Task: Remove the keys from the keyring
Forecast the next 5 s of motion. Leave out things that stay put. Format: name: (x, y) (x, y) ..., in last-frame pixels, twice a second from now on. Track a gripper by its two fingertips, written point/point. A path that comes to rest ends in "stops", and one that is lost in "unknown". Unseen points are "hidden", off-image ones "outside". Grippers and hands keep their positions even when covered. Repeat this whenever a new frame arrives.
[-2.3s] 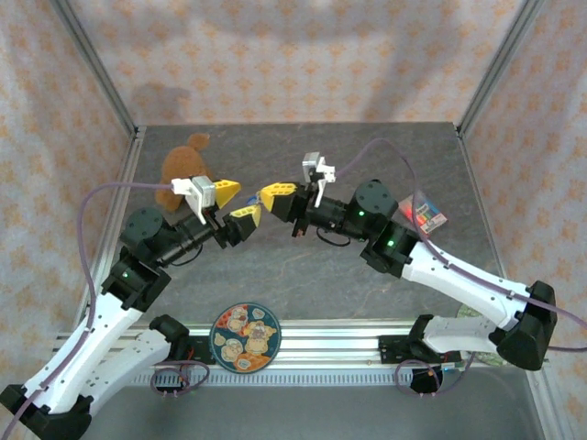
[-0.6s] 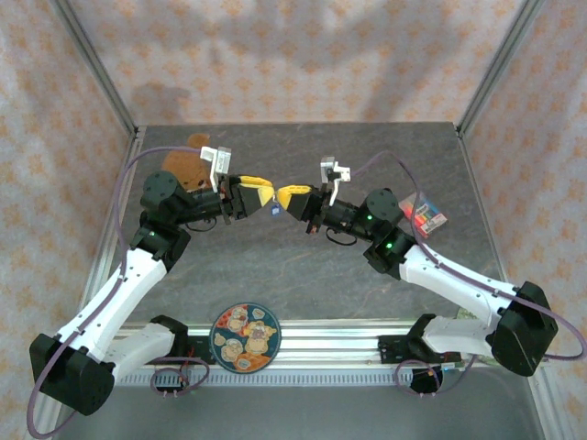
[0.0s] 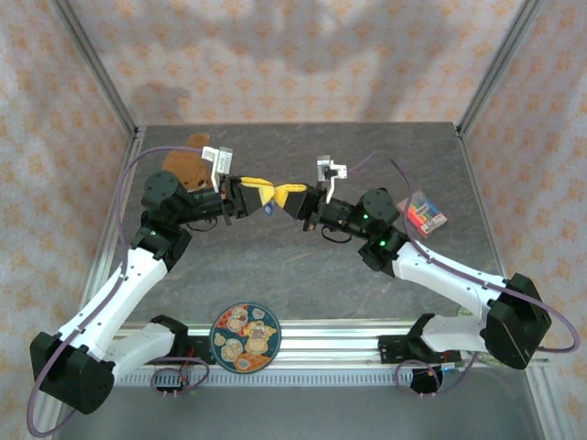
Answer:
robot's left gripper: (273, 187)/(274, 190) (274, 186)/(274, 186) (277, 190)/(277, 190) (279, 188)/(279, 188) (279, 189)/(279, 189) (278, 189)/(278, 189) (278, 188)/(278, 189) (273, 184)/(275, 190) (251, 194)/(264, 215) (264, 188)/(284, 214) (271, 179)/(290, 200)
robot's right gripper: (275, 192)/(275, 192) (276, 190)/(276, 190) (293, 191)/(301, 182) (285, 210)/(294, 199) (283, 210)/(292, 199) (286, 203)/(295, 193) (281, 200)/(281, 200) (279, 199)/(279, 199) (280, 193)/(280, 193) stops

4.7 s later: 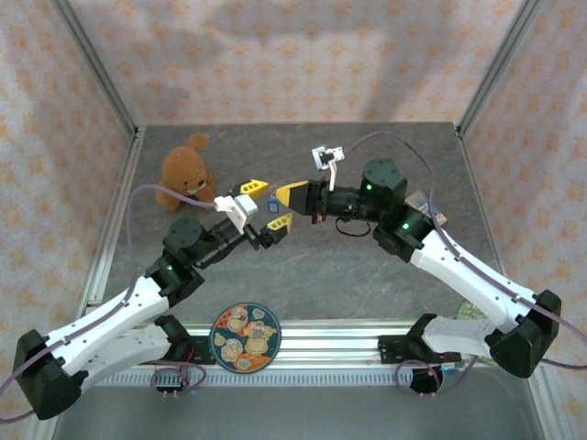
blue key tag: (273, 205) (272, 202) (271, 198) (272, 196) (277, 196) (279, 196) (279, 195) (278, 194) (274, 191) stops
silver key: (280, 192) (281, 192) (282, 192) (283, 191) (285, 187) (285, 186) stops
metal keyring: (272, 192) (273, 191) (275, 190) (276, 188) (279, 185) (280, 184) stops
robot's left gripper: (269, 185)/(290, 212) (273, 180)/(286, 195) (274, 182)/(279, 188) (274, 187)/(279, 193) (273, 182)/(286, 198) (277, 179)/(288, 192) (275, 175)/(289, 192) (277, 175)/(291, 191) (279, 177)/(286, 185) (275, 179)/(279, 185) (279, 182)/(281, 184)
robot's right gripper: (278, 193)/(278, 193) (277, 192)/(277, 192) (277, 191)/(277, 191) (283, 193)/(283, 193) (285, 187)/(285, 187) stops

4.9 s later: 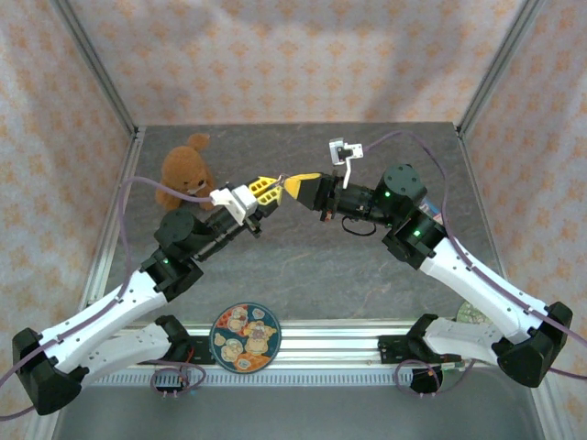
blue key tag: (271, 187) (276, 193) (279, 201) (279, 210) (277, 215) (274, 216) (269, 220) (264, 216) (258, 208) (252, 200) (247, 195)
silver key: (287, 181) (295, 190) (301, 201) (299, 215) (297, 222) (290, 225) (282, 226) (274, 221) (267, 213) (260, 205) (256, 198)
metal keyring: (281, 180) (287, 188) (291, 199) (290, 214) (288, 219) (283, 221) (277, 224) (271, 219) (265, 210) (258, 202) (253, 194)
robot's left gripper: (278, 181)/(281, 185) (282, 184)/(282, 185) (286, 199)/(286, 199) (286, 208)/(286, 208) (286, 214)/(286, 214) (282, 216)/(283, 217) (279, 224)/(279, 224) (274, 223)/(274, 223) (264, 217)/(264, 217) (263, 204)/(264, 204) (258, 193)/(258, 193)
robot's right gripper: (287, 183)/(287, 183) (291, 185)/(291, 184) (300, 203)/(300, 203) (297, 219)/(297, 219) (293, 227)/(293, 227) (285, 230)/(285, 230) (278, 235)/(278, 235) (265, 232)/(265, 232) (250, 226)/(250, 226) (250, 213)/(250, 213) (249, 199)/(249, 199)

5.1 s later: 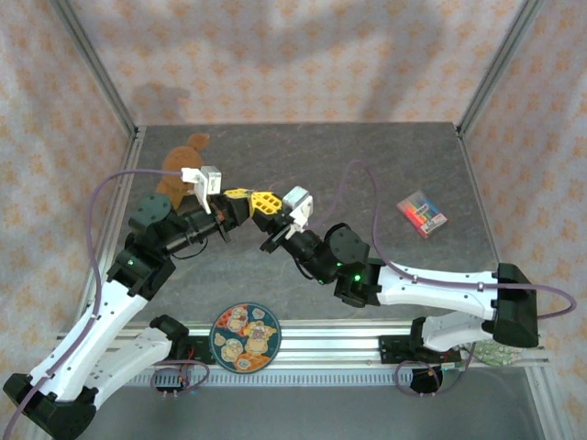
blue key tag: (246, 193) (246, 192) (263, 197) (271, 202) (275, 208) (273, 216) (272, 217) (273, 212) stops
silver key: (256, 196) (265, 192) (277, 192) (283, 195) (286, 197) (283, 198) (281, 198) (280, 197) (281, 192) stops
metal keyring: (252, 192) (257, 190) (271, 191) (276, 195) (279, 199) (276, 202) (275, 203) (275, 200) (274, 197) stops
robot's left gripper: (257, 193)/(258, 194) (251, 188)/(259, 195) (239, 191)/(252, 203) (244, 185)/(258, 200) (269, 186)/(275, 200) (274, 193)/(277, 205) (278, 197)/(278, 197) (274, 192)/(275, 192) (272, 188)/(272, 188) (272, 187)/(272, 188) (264, 181)/(270, 191)
robot's right gripper: (251, 198)/(251, 198) (264, 192)/(264, 192) (277, 189)/(277, 189) (289, 185)/(290, 185) (288, 188)/(288, 188) (282, 194)/(282, 194) (280, 192)/(280, 192) (295, 185)/(307, 174) (285, 190)/(292, 183) (278, 189)/(280, 187) (280, 186)/(280, 185)

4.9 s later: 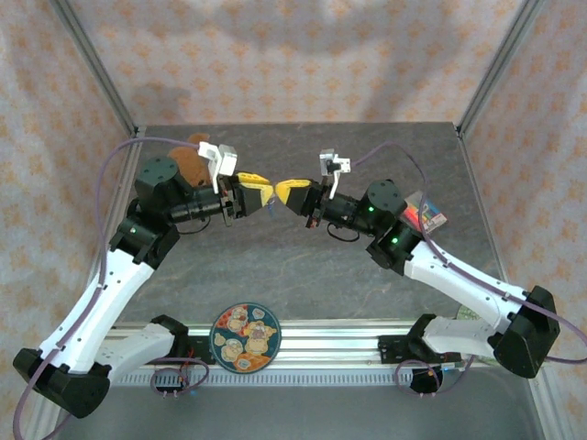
blue key tag: (271, 209) (270, 203) (269, 197) (270, 194) (270, 190) (271, 191) (272, 192) (271, 191) (267, 192) (265, 190) (263, 188)
silver key: (279, 191) (278, 187) (277, 184) (275, 181) (274, 176) (275, 178) (275, 180) (274, 179) (271, 180) (268, 178) (266, 176)
metal keyring: (272, 195) (271, 191) (271, 187) (270, 183) (270, 179) (270, 180) (271, 181) (270, 180) (266, 181) (263, 179) (261, 177)
robot's left gripper: (268, 183)/(271, 188) (249, 185)/(261, 199) (262, 183)/(273, 195) (267, 182)/(274, 194) (266, 181)/(274, 193) (266, 181)/(274, 193) (265, 180)/(273, 191) stops
robot's right gripper: (278, 187)/(278, 187) (287, 182)/(287, 182) (281, 181)/(281, 181) (278, 176)/(278, 176) (278, 173)/(278, 173) (275, 177)/(275, 177) (276, 180)/(276, 180) (277, 178)/(277, 178) (275, 179)/(275, 179) (269, 178)/(269, 178) (267, 175)/(267, 175)

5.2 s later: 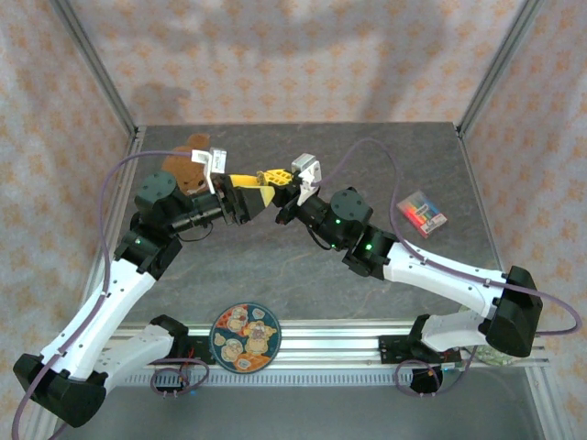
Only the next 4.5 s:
blue key tag: (262, 187) (269, 181) (263, 180) (255, 180) (251, 182) (249, 185) (250, 190) (250, 195) stops
silver key: (265, 175) (271, 167) (265, 166) (257, 165) (253, 164) (252, 163) (255, 166) (261, 173) stops
metal keyring: (260, 176) (266, 170) (260, 168) (252, 168) (249, 168) (248, 169) (250, 171) (254, 175) stops
robot's left gripper: (261, 180)/(273, 190) (248, 176)/(263, 189) (244, 168)/(251, 179) (255, 162)/(250, 175) (256, 166)/(251, 175) (255, 166)/(252, 171) (253, 171)/(253, 171) (256, 178)/(256, 178) stops
robot's right gripper: (267, 175)/(267, 175) (274, 165)/(274, 165) (274, 159)/(274, 159) (261, 162)/(261, 162) (256, 159)/(256, 159) (256, 159)/(256, 159) (256, 161)/(256, 161) (270, 177)/(270, 177) (284, 180)/(286, 176) (286, 176)/(293, 166)

